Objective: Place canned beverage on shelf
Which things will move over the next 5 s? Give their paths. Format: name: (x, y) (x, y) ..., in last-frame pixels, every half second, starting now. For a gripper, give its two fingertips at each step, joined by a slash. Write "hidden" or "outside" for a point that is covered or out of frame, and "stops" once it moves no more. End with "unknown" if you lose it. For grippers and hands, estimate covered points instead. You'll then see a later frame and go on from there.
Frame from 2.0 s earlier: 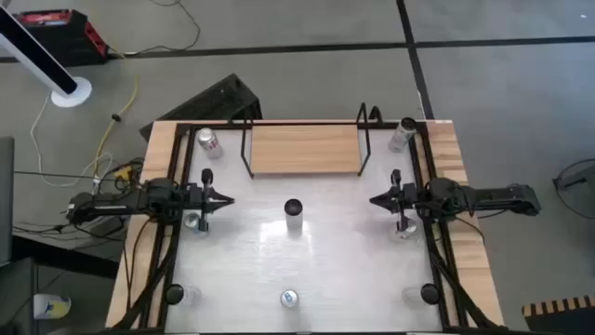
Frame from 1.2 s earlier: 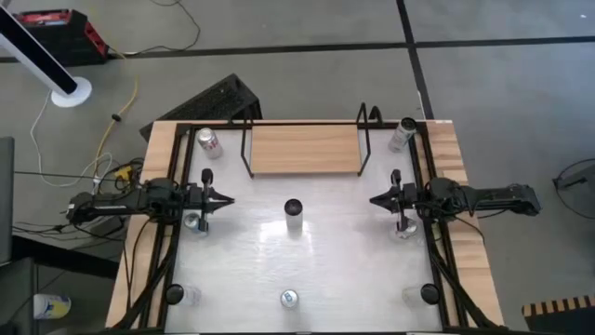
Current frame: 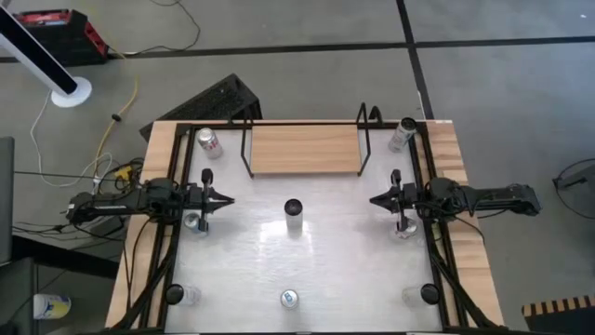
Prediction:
robot's left gripper: (235, 201)/(235, 202) (235, 199)/(235, 200) (235, 199)/(235, 200) (230, 184)/(230, 185) (228, 175)/(229, 179) (211, 142)/(223, 154) (199, 121)/(215, 128) (199, 123)/(214, 129) (203, 128)/(217, 135) (203, 133)/(216, 140) (205, 136)/(213, 140)
robot's right gripper: (370, 202)/(369, 200) (370, 202)/(369, 200) (370, 201)/(370, 199) (376, 187)/(376, 185) (375, 187)/(375, 181) (375, 181)/(378, 168) (375, 181)/(379, 167) (373, 183)/(377, 170) (372, 185)/(376, 171) stops

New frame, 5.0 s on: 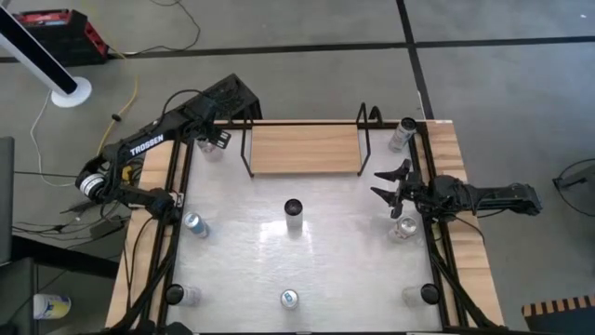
silver and red soda can: (209, 146) (206, 150) (206, 150) (205, 150) (206, 149) (207, 148) (209, 145) (216, 136) (238, 125) (263, 127) (270, 138)
robot's left gripper: (205, 136)/(213, 140) (206, 131)/(214, 136) (201, 131)/(215, 139) (197, 136)/(213, 146) (201, 140)/(215, 151) (204, 140)/(217, 152) (205, 143)/(216, 154) (212, 129)/(223, 141) (221, 107)/(234, 121) (263, 112)/(271, 129) (268, 125)/(274, 140)

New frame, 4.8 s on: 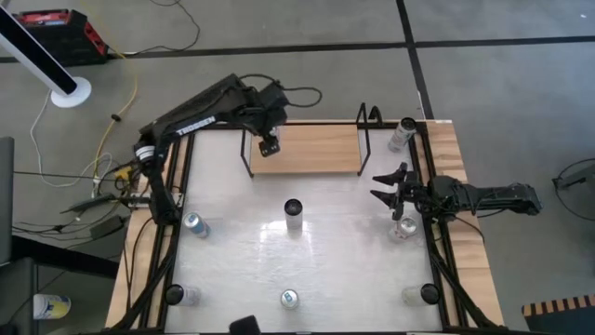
silver and red soda can: (270, 134) (271, 144) (273, 146) (273, 144) (273, 142) (273, 139) (272, 137) (270, 133) (268, 131) stops
robot's left gripper: (267, 125)/(273, 141) (268, 129)/(274, 143) (271, 130)/(277, 146) (271, 126)/(277, 145) (280, 124)/(284, 144) (286, 146)/(286, 148) (287, 148)/(287, 148) (281, 144)/(281, 144) (277, 136)/(277, 136) (272, 130)/(272, 130) (275, 129)/(275, 129)

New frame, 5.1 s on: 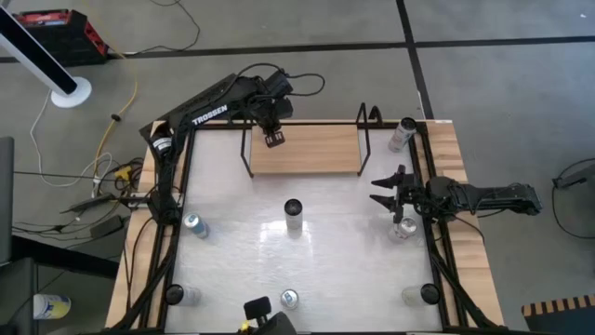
robot's left gripper: (278, 129)/(278, 129) (290, 138)/(290, 138) (282, 167)/(282, 167) (271, 178)/(271, 178) (265, 190)/(265, 190) (267, 192)/(267, 192) (266, 194)/(266, 194) (266, 194)/(266, 195) (266, 202)/(263, 214) (257, 191)/(254, 207) (248, 184)/(246, 201)
robot's right gripper: (370, 195)/(372, 182) (371, 193)/(372, 180) (377, 186)/(377, 172) (374, 183)/(374, 170) (360, 206)/(356, 192) (345, 222)/(341, 205) (341, 228)/(338, 210) (339, 222)/(337, 205) (340, 225)/(337, 208) (338, 216)/(336, 199) (334, 195)/(335, 178)

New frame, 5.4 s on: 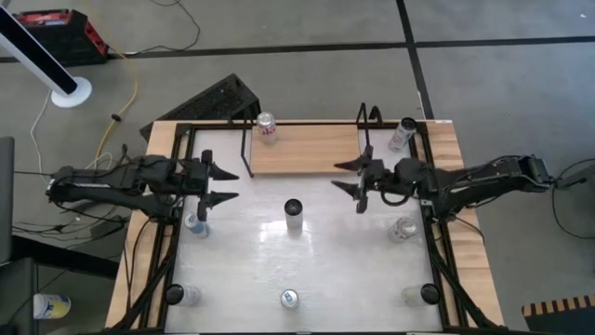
robot's left gripper: (239, 178)/(239, 193) (229, 186)/(228, 201) (233, 189)/(231, 204) (237, 191)/(235, 205) (237, 192)/(235, 206) (237, 194)/(235, 208) (237, 197)/(234, 211) stops
robot's right gripper: (331, 182)/(333, 166) (321, 206)/(322, 191) (339, 227)/(340, 212) (349, 221)/(352, 205) (342, 221)/(343, 204) (359, 210)/(360, 194) (376, 210)/(377, 193) (386, 230)/(391, 218) (402, 234)/(409, 223) (400, 231)/(406, 218) (400, 231)/(406, 218)

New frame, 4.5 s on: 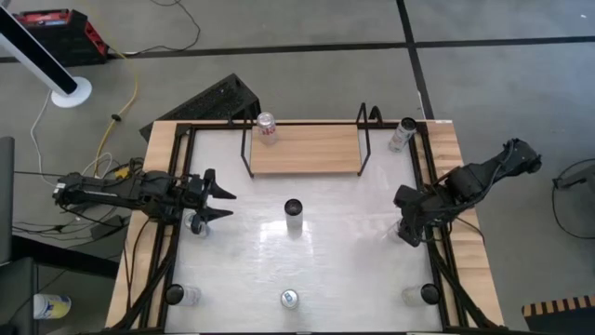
robot's left gripper: (237, 198)/(234, 212) (237, 199)/(233, 213) (237, 200)/(234, 214) (236, 204)/(232, 217) (232, 198)/(227, 213) (224, 188)/(224, 201) (211, 189)/(212, 203) (202, 207)/(201, 220) (198, 211)/(198, 224) stops
robot's right gripper: (400, 231)/(406, 218) (400, 231)/(406, 218) (384, 222)/(389, 208) (345, 223)/(347, 204) (335, 243)/(334, 224) (338, 244)/(338, 224) (340, 251)/(340, 231) stops

